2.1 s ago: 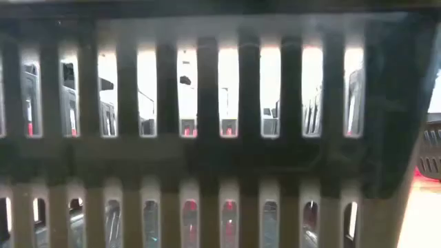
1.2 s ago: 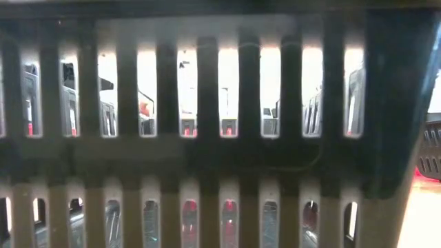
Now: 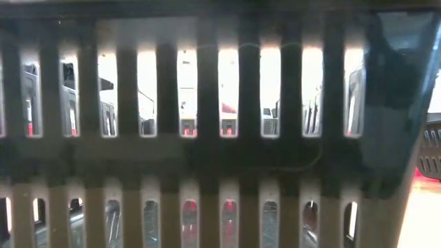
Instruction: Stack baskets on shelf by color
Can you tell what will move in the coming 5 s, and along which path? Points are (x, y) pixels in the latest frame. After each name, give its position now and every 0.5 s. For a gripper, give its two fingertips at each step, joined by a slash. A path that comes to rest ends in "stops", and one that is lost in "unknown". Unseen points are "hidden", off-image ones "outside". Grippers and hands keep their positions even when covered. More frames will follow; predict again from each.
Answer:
left gripper: (114, 86)/(83, 93) (114, 80)/(83, 87) (113, 73)/(82, 81) (113, 68)/(82, 77) (112, 63)/(81, 74) (110, 63)/(81, 73) (108, 62)/(80, 72) (108, 62)/(80, 72) (109, 63)/(80, 73) (111, 64)/(81, 75) (112, 65)/(81, 77)

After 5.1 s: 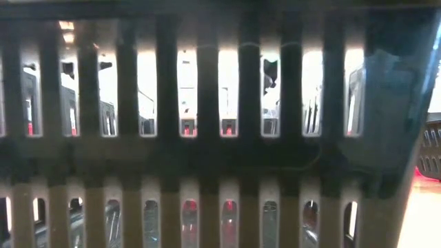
right gripper: (256, 98)/(269, 88) (256, 106)/(269, 99) (256, 107)/(268, 102) (256, 105)/(267, 99) (256, 104)/(267, 97) (256, 97)/(267, 92) (256, 89)/(266, 86) (254, 83)/(266, 84) (244, 87)/(264, 95) (233, 91)/(262, 107) outside

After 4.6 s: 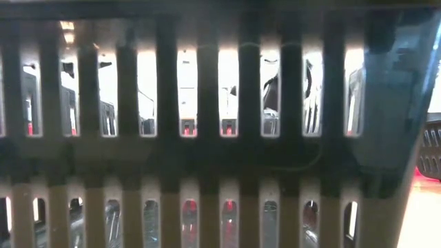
right gripper: (231, 92)/(262, 109) outside outside (255, 86)/(263, 88) (257, 92)/(266, 95) (258, 94)/(267, 96) (258, 94)/(267, 96) (264, 101)/(271, 103) (269, 107)/(274, 109) (267, 99)/(272, 101) (260, 87)/(267, 87)

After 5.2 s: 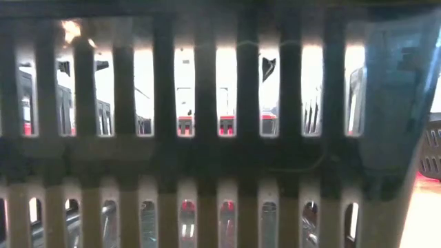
left gripper: (109, 63)/(79, 76) (109, 63)/(79, 76) (109, 63)/(79, 76) (109, 63)/(79, 76) (109, 63)/(79, 76) (110, 72)/(72, 84) (86, 79)/(59, 84) (99, 77)/(62, 83) (109, 76)/(65, 83) outside outside
right gripper: (256, 83)/(264, 83) (251, 109)/(261, 109) (248, 112)/(260, 113) (249, 107)/(260, 108) (249, 102)/(260, 103) (254, 68)/(263, 66) (263, 68)/(276, 68) (264, 71)/(291, 69) (264, 74)/(303, 70) (264, 72)/(305, 69) outside

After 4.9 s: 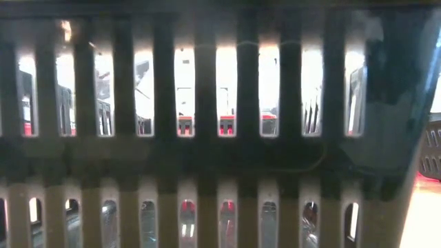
pale translucent basket: (125, 80) (176, 78) (221, 78) (251, 84) (261, 93) (262, 101) stops
right gripper: outside outside outside (271, 64)/(310, 64) (270, 67)/(313, 64) (270, 64)/(314, 63) outside outside outside (260, 75)/(267, 78) (258, 75)/(265, 78)

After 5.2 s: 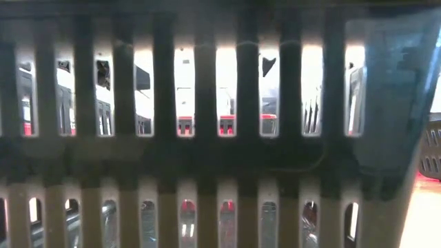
pale translucent basket: (262, 102) (251, 98) (258, 102) stops
left gripper: (150, 85)/(117, 91) (150, 87)/(117, 92) (150, 86)/(117, 92) (150, 85)/(117, 91) (150, 85)/(117, 91) (150, 85)/(117, 91) (150, 79)/(115, 83) (150, 76)/(113, 79) stops
right gripper: (257, 74)/(264, 77) (254, 68)/(263, 67) (267, 78)/(286, 82) (270, 85)/(288, 89) (270, 86)/(288, 89) (270, 70)/(288, 73) outside (302, 66)/(318, 71) (299, 69)/(312, 72) outside outside

